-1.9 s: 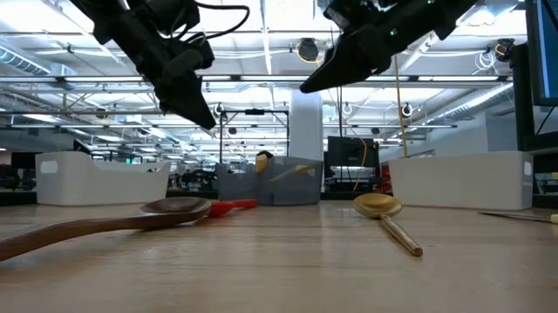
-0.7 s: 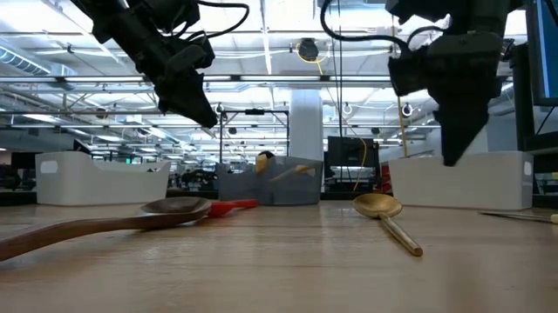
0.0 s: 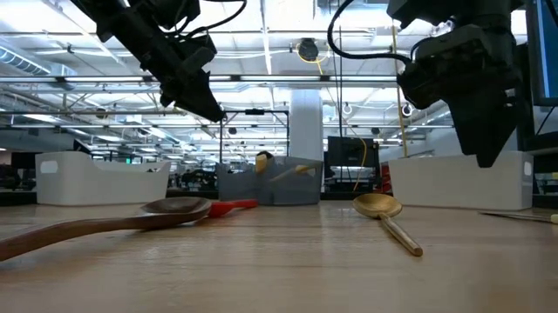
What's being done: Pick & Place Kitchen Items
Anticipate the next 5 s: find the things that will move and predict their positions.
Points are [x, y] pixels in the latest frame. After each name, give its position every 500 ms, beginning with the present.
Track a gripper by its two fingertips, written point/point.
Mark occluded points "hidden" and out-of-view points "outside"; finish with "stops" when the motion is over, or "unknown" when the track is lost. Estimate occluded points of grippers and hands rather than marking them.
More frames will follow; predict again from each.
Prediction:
knife with cream handle: [530, 217] [530, 217] [530, 217] [534, 218] [537, 218] [511, 218] [464, 217] [443, 215] [429, 214] stops
robot's right gripper: [471, 148]/[487, 160] [503, 163]/[532, 171] [541, 177]/outside outside outside outside [522, 238]/[528, 243] [454, 193]/[454, 194] [406, 141]/[406, 143] [403, 98]/[403, 98] [428, 115]/[430, 126]

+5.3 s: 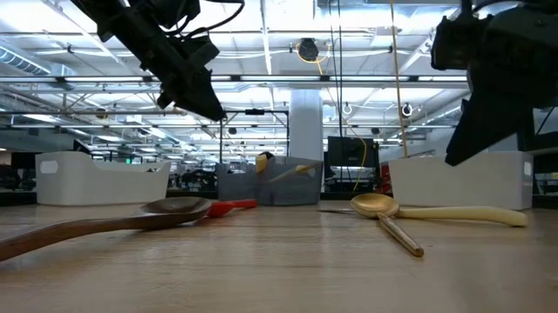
knife with cream handle: [429, 214] [429, 214] [429, 214] [426, 214] [410, 203] [383, 153] [329, 119] [317, 132] [305, 145] [297, 156] [295, 163]
robot's right gripper: [449, 149]/[449, 158] [457, 178]/[450, 180] [466, 202]/[458, 205] [479, 236]/[472, 230] [458, 225]/[457, 222] [399, 144]/[399, 142] [335, 122]/[336, 120] [321, 150]/[322, 148] [313, 154]/[314, 153] [305, 150]/[308, 149] [298, 142]/[301, 141]

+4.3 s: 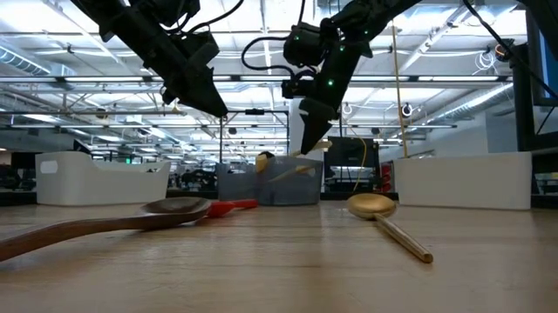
knife with cream handle: [298, 153] [296, 160] [293, 167] stops
robot's left gripper: [224, 115]/[227, 113] [223, 115]/[227, 113] [223, 115]/[226, 114] [222, 116]/[226, 114] [218, 120]/[222, 118] [215, 123]/[218, 121] [208, 126]/[211, 124] [196, 123]/[199, 120] [195, 122]/[198, 119] [192, 122]/[195, 118] [189, 117]/[191, 114]
robot's right gripper: [308, 151]/[309, 150] [299, 147]/[302, 146] [308, 140]/[309, 139] [368, 131]/[359, 131] [403, 111]/[387, 113] [414, 96]/[400, 102] [397, 129]/[374, 136] [385, 129]/[359, 139] [364, 114]/[341, 126] [354, 135]/[331, 144] [378, 128]/[344, 139]

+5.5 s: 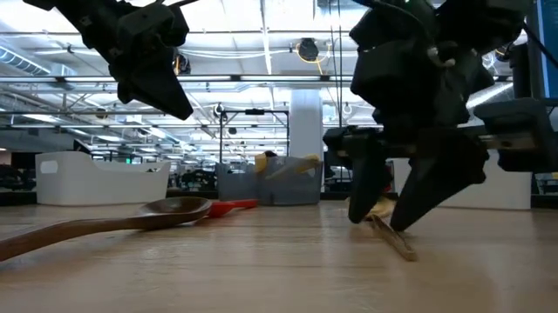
light wooden spoon: [380, 223] [378, 223] [354, 218] [367, 199] [386, 158] [410, 137] [432, 148] hidden hidden hidden hidden
robot's right gripper: [393, 221]/[358, 216] [384, 228]/[360, 224] [366, 229]/[362, 228] [366, 201]/[365, 201] [376, 151]/[375, 151] [402, 131]/[402, 131] [424, 139]/[424, 139] [436, 159]/[437, 158] [427, 154]/[431, 151] [390, 76]/[389, 79] [382, 74]/[376, 79]

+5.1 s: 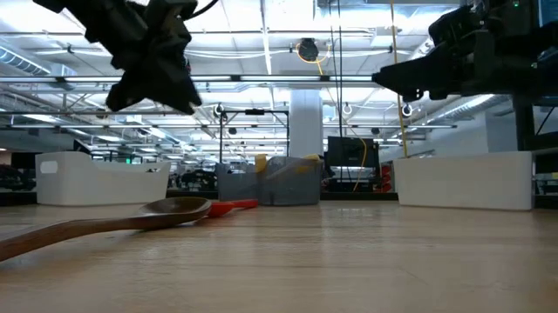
red silicone spatula: [223, 207] [223, 207] [223, 207] [223, 207] [223, 207] [223, 207] [222, 207] [221, 204] [235, 166] [266, 136] [282, 122]
robot's left gripper: [195, 112]/[200, 104] [228, 63]/[232, 52] [227, 43]/[227, 42] [243, 87]/[244, 85] [240, 106]/[242, 103] [238, 155]/[250, 148] [231, 208]/[243, 206] [235, 208]/[236, 208] [250, 164]/[251, 164] [282, 131]/[282, 131] [298, 117]/[298, 117]
robot's right gripper: [380, 69]/[373, 75] [349, 53]/[339, 59] [328, 70]/[319, 74] [336, 74]/[324, 79] [344, 89]/[330, 93] [348, 87]/[330, 92] [351, 97]/[331, 102] [350, 96]/[331, 100] [330, 102]/[321, 105] [328, 99]/[320, 105] [325, 102]/[320, 106]

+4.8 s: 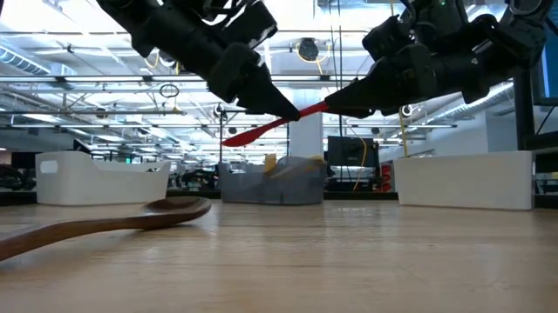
red silicone spatula: [281, 122] [283, 123] [284, 124] [285, 125] [290, 130] [301, 141] [332, 146] [377, 105] [392, 109] [420, 110] [440, 120]
robot's left gripper: [298, 115]/[298, 115] [297, 119]/[297, 119] [297, 120]/[297, 120] [297, 120]/[297, 120] [298, 118]/[299, 118] [298, 118]/[299, 118] [289, 122]/[294, 123] [281, 131]/[287, 132] [278, 124]/[284, 123] [273, 130]/[279, 130] [268, 136]/[274, 136]
robot's right gripper: [326, 100]/[320, 106] [322, 103]/[320, 105] [319, 93]/[317, 97] [318, 92]/[317, 93] [318, 92]/[317, 93] [322, 107]/[321, 108] [356, 112]/[355, 113] [400, 71]/[399, 72] [409, 77]/[409, 77] [434, 76]/[435, 76] [449, 77]/[450, 78]

